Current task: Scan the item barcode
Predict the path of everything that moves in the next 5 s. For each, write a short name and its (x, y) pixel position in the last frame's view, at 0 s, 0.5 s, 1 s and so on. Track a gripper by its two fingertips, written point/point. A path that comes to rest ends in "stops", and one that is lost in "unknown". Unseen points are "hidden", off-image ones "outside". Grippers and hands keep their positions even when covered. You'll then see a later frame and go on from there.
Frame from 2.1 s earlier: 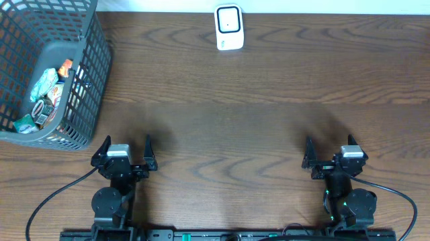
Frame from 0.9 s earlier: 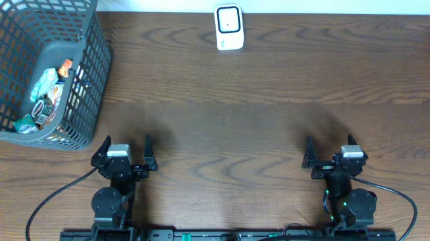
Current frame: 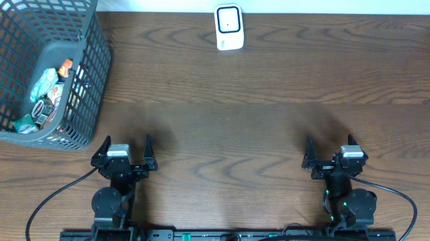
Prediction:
robot's left gripper: (110, 138)/(145, 136) (137, 133)/(169, 141) (131, 126)/(166, 150) (110, 51)/(153, 69) (14, 3)/(76, 2) outside/(10, 39) outside/(22, 53) (22, 119)/(45, 94) (38, 135)/(60, 113) (40, 134)/(63, 114) (30, 102)/(51, 75)

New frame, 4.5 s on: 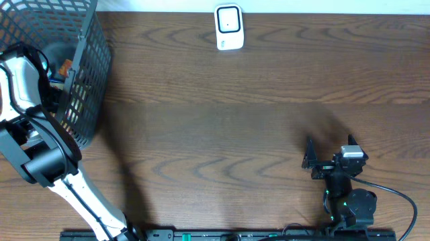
cream snack bag: (66, 105) (65, 106) (65, 107) (65, 107) (65, 106) (66, 103) (66, 97) (67, 90) (74, 107) stops
robot's left gripper: (40, 135)/(63, 114) (33, 105)/(53, 78) (51, 121)/(70, 95) (56, 133)/(75, 109) (36, 113)/(56, 86) (58, 138)/(72, 111) (65, 121)/(67, 118) (51, 97)/(51, 96) outside (33, 107)/(46, 74) (60, 134)/(74, 105)

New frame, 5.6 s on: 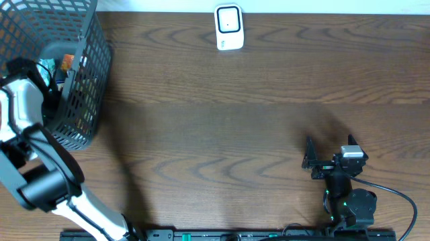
cream snack bag: (74, 107) (71, 98) (39, 58) (49, 20) (190, 43) (259, 94) (262, 100) (264, 105) (267, 110) stops
robot's left gripper: (71, 137)/(84, 109) (75, 114)/(75, 112) (22, 68)/(23, 66) (43, 21)/(44, 18) (204, 62)/(206, 61) (244, 102)/(246, 102) (242, 108)/(261, 109) (212, 83)/(233, 80) (220, 105)/(250, 106) (214, 89)/(244, 92) (224, 113)/(249, 114)

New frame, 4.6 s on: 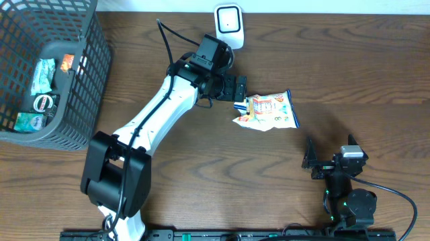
cream snack bag: (267, 110) (265, 112) (241, 90) (226, 80) (223, 88) (221, 95) (224, 97) (227, 99) (229, 102) (228, 106) (228, 110)
robot's left gripper: (214, 90)/(244, 92) (231, 118)/(248, 119) (231, 105)/(232, 105) (219, 92)/(227, 81) (220, 93)/(239, 84) (174, 71)/(196, 72) (195, 110)/(214, 112) (214, 126)/(232, 129) (225, 89)/(234, 90) (222, 114)/(227, 115) (218, 118)/(223, 119)

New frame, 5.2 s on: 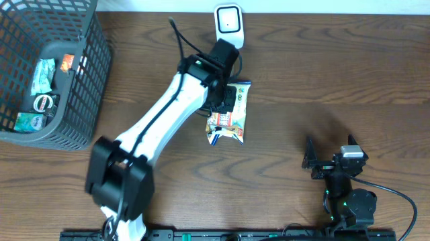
cream snack bag: (228, 112) (227, 118) (227, 124) (227, 125) (229, 119) (230, 112) (233, 107) (235, 101) (230, 94) stops
robot's left gripper: (218, 106)/(223, 107) (225, 132)/(230, 133) (228, 128)/(234, 129) (233, 94)/(244, 95) (224, 95)/(236, 97) (213, 92)/(227, 95) (204, 124)/(217, 126) (213, 106)/(225, 107) (208, 95)/(220, 97) (204, 72)/(220, 69) (242, 78)/(258, 79)

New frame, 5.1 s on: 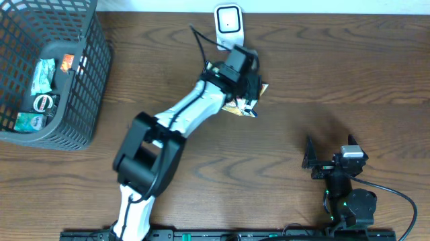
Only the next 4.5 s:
cream snack bag: (233, 92) (228, 95) (223, 98) (220, 100) (222, 101) (230, 102) stops
robot's left gripper: (245, 86)/(260, 87) (229, 116)/(244, 120) (215, 107)/(231, 112) (185, 74)/(210, 72) (204, 93)/(228, 91) (214, 95)/(237, 97) (216, 98)/(223, 99) (217, 126)/(222, 126) (225, 99)/(235, 100) (226, 85)/(238, 86)

